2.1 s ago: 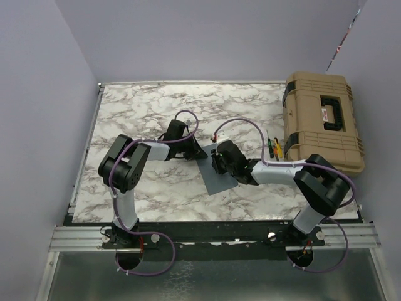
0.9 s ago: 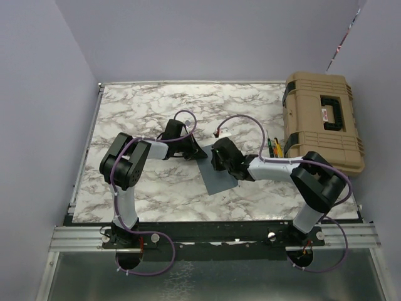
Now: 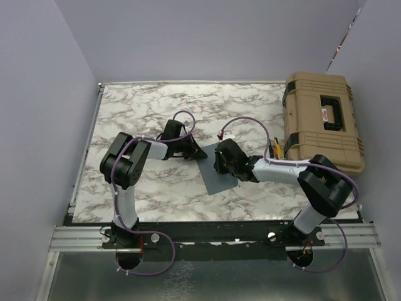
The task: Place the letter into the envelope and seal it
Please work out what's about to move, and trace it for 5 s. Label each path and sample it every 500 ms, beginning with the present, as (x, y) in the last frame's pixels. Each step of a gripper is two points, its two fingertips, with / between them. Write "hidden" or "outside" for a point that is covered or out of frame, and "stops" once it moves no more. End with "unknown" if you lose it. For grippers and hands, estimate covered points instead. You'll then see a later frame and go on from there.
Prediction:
robot's left gripper: (206, 156)/(206, 156) (206, 156)/(206, 156) (206, 156)/(206, 156) (206, 156)/(206, 156) (206, 156)/(206, 156) (206, 156)/(206, 156) (198, 164)/(201, 163) (194, 159)/(201, 156) (194, 160)/(202, 157) (197, 160)/(199, 160) (198, 165)/(198, 165)
robot's right gripper: (217, 165)/(220, 164) (216, 160)/(219, 160) (216, 169)/(220, 168) (214, 163)/(218, 162) (218, 171)/(221, 170) (233, 148)/(236, 148) (236, 145)/(239, 146) (232, 142)/(233, 145) (233, 149)/(235, 155) (238, 151)/(242, 156) (236, 157)/(236, 157)

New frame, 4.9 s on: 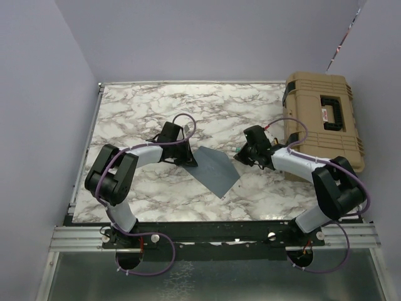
robot's left gripper: (198, 164)/(198, 164) (197, 165)/(197, 165) (197, 165)/(197, 165) (197, 165)/(197, 165) (198, 149)/(198, 149) (204, 158)/(204, 158) stops
robot's right gripper: (236, 156)/(237, 157) (228, 162)/(228, 162) (221, 168)/(222, 168) (212, 170)/(214, 171) (211, 172)/(215, 171) (212, 171)/(215, 171) (207, 165)/(208, 165) (206, 166)/(207, 166) (209, 171)/(209, 171) (210, 172)/(210, 172) (216, 174)/(216, 174)

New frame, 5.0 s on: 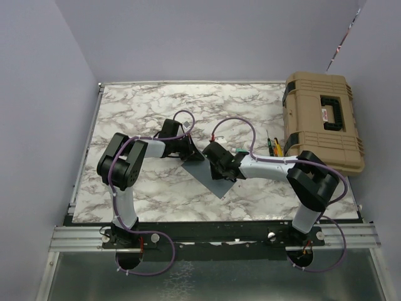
robot's right gripper: (216, 174)/(216, 174) (216, 168)/(219, 167) (209, 163)/(210, 163) (210, 166)/(213, 165) (222, 176)/(223, 175) (212, 169)/(212, 169) (208, 168)/(209, 168) (206, 172)/(207, 172) (205, 173)/(207, 173) (206, 175)/(208, 174) (214, 183)/(216, 183)

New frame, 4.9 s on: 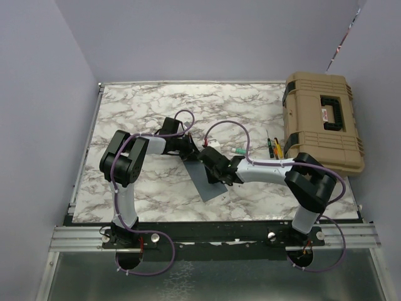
grey-blue envelope: (204, 176) (203, 175) (201, 173) (199, 172) (199, 172) (190, 161) stops
green and white glue stick: (240, 151) (240, 151) (240, 151) (240, 151) (240, 151) hidden (240, 151) (240, 151) hidden (238, 152) (228, 134)
robot's left gripper: (204, 159)/(204, 159) (203, 158)/(203, 158) (194, 154)/(200, 152) (170, 145)/(187, 140) (152, 151)/(172, 145) (149, 145)/(170, 139) (157, 130)/(177, 125) (169, 134)/(187, 131) (170, 135)/(188, 132) (171, 134)/(189, 132) (176, 132)/(193, 131)
robot's right gripper: (211, 180)/(213, 179) (228, 192)/(230, 192) (238, 184)/(244, 184) (241, 198)/(244, 198) (223, 192)/(225, 192) (203, 177)/(204, 177) (233, 145)/(242, 145) (239, 150)/(251, 145) (237, 155)/(245, 149) (241, 160)/(244, 157) (233, 150)/(234, 149)

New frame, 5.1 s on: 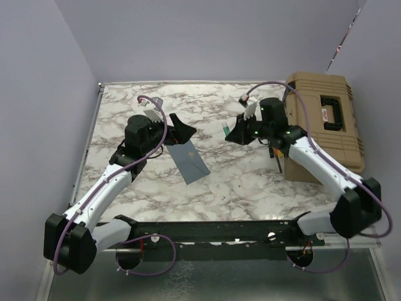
green and white glue stick: (226, 129) (214, 122) (211, 125) (211, 125) (211, 123) (210, 122) (209, 122) (206, 119) (202, 113) (204, 112) (210, 115)
robot's left gripper: (181, 129)/(196, 129) (204, 116)/(211, 123) (212, 122)/(215, 125) (215, 123)/(215, 123) (214, 119)/(215, 119) (214, 118)/(215, 118) (214, 119)/(214, 119) (212, 117)/(213, 118) (203, 103)/(204, 102) (204, 107)/(205, 106) (214, 109)/(214, 109)
robot's right gripper: (228, 138)/(228, 138) (213, 131)/(214, 131) (209, 135)/(209, 135) (210, 141)/(210, 138) (211, 140)/(209, 135) (210, 136)/(208, 134) (209, 135)/(207, 133) (206, 133)/(205, 132) (200, 115)/(202, 113) (197, 120)/(206, 116) (208, 134)/(216, 131)

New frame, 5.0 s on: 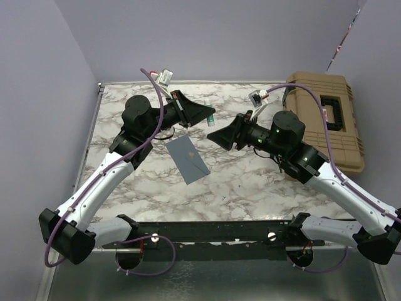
green and white glue stick: (210, 115) (209, 122) (206, 119) (209, 106) (210, 98) (207, 100) (209, 103) (209, 103) (207, 97) (205, 91) (207, 96)
robot's left gripper: (214, 109)/(214, 109) (214, 119)/(214, 119) (212, 116)/(212, 117) (208, 100)/(209, 100) (217, 88)/(218, 87) (209, 96)/(209, 96) (214, 99)/(214, 99) (215, 101)/(215, 101) (212, 92)/(212, 92) (207, 91)/(208, 91) (208, 103)/(214, 100)
robot's right gripper: (208, 135)/(216, 131) (207, 139)/(209, 135) (204, 133)/(204, 133) (210, 112)/(211, 111) (213, 100)/(229, 95) (224, 111)/(237, 113) (209, 121)/(213, 120) (205, 116)/(208, 116) (205, 107)/(205, 106) (208, 102)/(209, 102) (209, 108)/(209, 108)

